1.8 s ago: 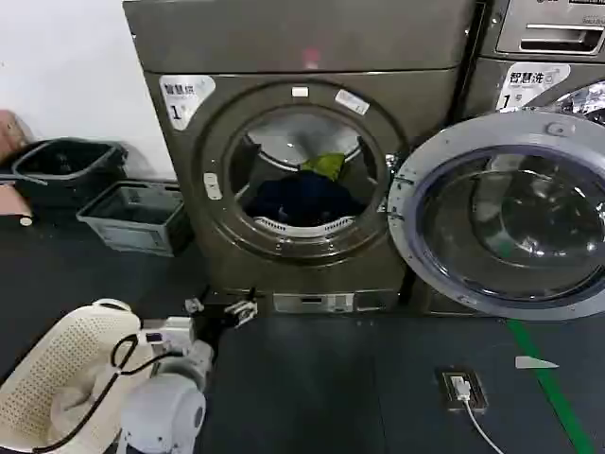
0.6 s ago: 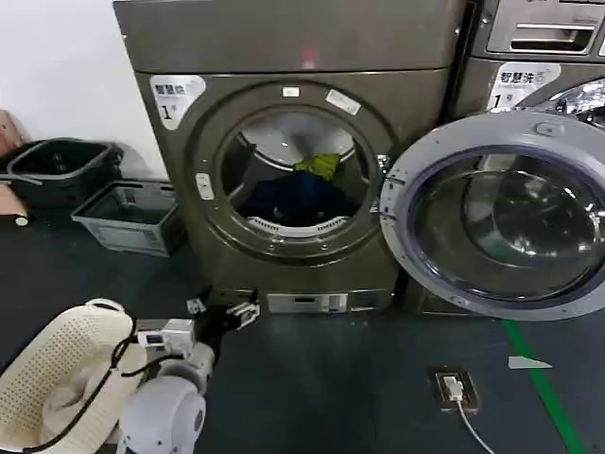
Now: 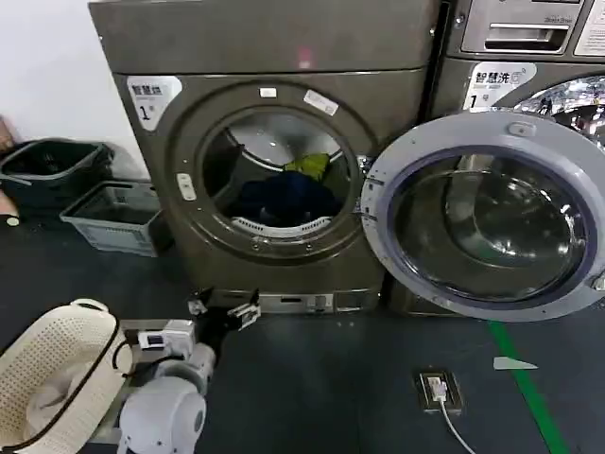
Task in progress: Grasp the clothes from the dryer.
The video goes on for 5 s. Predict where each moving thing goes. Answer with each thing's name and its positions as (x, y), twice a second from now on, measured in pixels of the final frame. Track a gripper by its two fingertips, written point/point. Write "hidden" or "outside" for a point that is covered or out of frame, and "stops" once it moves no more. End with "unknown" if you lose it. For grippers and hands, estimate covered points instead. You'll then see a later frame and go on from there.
dark blue garment: (285, 200) (275, 200) (266, 200) (264, 204) (264, 212) (261, 220) (261, 230) (260, 243) (258, 256) (257, 270) (254, 295)

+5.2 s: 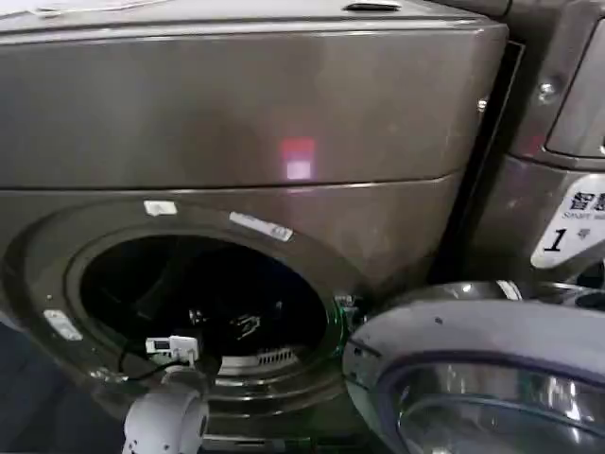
robot's left gripper: (218, 294)/(253, 297) (224, 285)/(257, 286) (237, 259)/(266, 260) (242, 228)/(269, 233) (269, 221)/(283, 244) (271, 246)/(268, 274) (269, 268)/(265, 294) (267, 287)/(265, 312) (269, 308)/(269, 311) (273, 312)/(273, 312) (276, 310)/(276, 310)

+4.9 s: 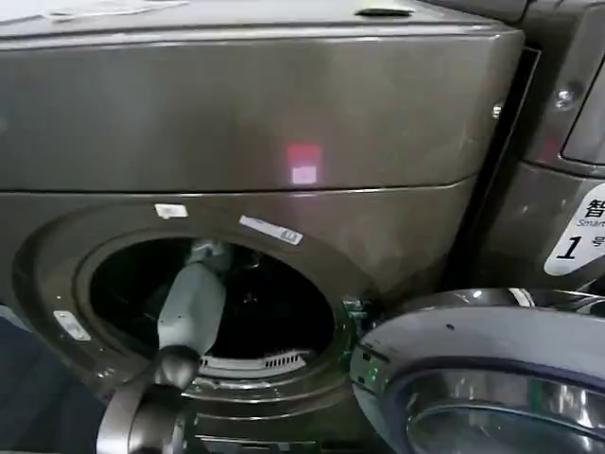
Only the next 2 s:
dark blue garment: (259, 306) (261, 300) (264, 294) (265, 290) (265, 288)
robot's left gripper: (276, 310)/(276, 310) (288, 284)/(288, 284) (295, 228)/(295, 228) (278, 207)/(278, 207) (270, 201)/(270, 201)

